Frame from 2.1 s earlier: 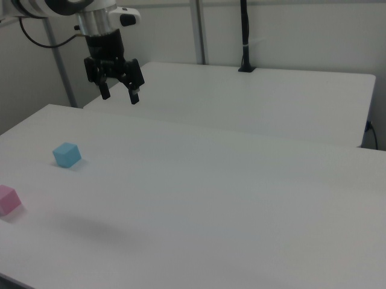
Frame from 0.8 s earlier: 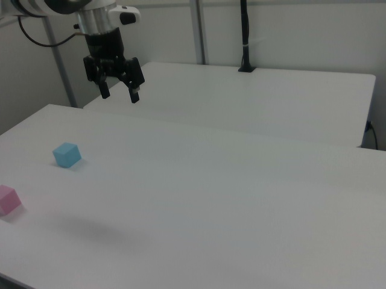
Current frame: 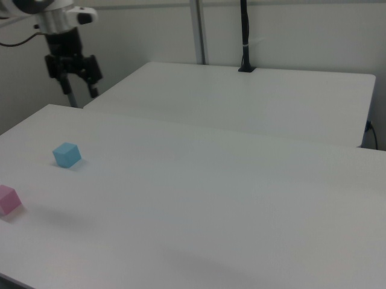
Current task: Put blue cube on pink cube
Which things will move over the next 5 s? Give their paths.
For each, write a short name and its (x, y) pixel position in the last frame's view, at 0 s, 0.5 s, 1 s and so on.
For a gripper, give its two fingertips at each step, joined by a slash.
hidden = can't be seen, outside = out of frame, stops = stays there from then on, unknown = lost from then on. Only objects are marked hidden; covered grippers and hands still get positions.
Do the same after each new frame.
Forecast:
blue cube: (67, 155) (67, 155) (67, 155) (67, 155) (67, 155) (67, 152) (66, 144) (55, 130) (41, 115) (33, 105) hidden
gripper: (95, 97)/(70, 94) (39, 100)/(16, 97) (32, 114)/(10, 111) (53, 140)/(34, 137) (69, 152)/(52, 148) (76, 156)/(60, 152) (74, 153)/(64, 151) (62, 122)/(51, 119) (53, 104)/(41, 101) (15, 118)/(3, 115) outside

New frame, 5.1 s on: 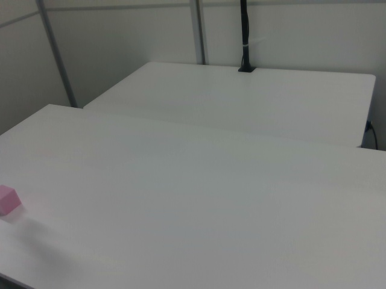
gripper: outside outside outside outside outside outside (1, 187)/outside (2, 186)/outside outside outside (72, 98)/(48, 94)

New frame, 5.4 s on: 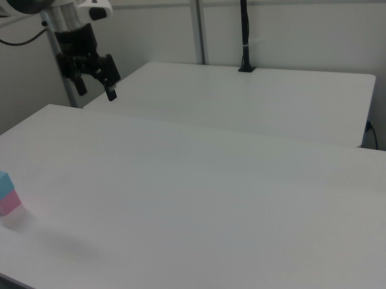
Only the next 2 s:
gripper: (113, 100)/(86, 95) (122, 113)/(96, 109) (129, 113)/(103, 109) (139, 111)/(113, 107) (138, 110)/(112, 106)

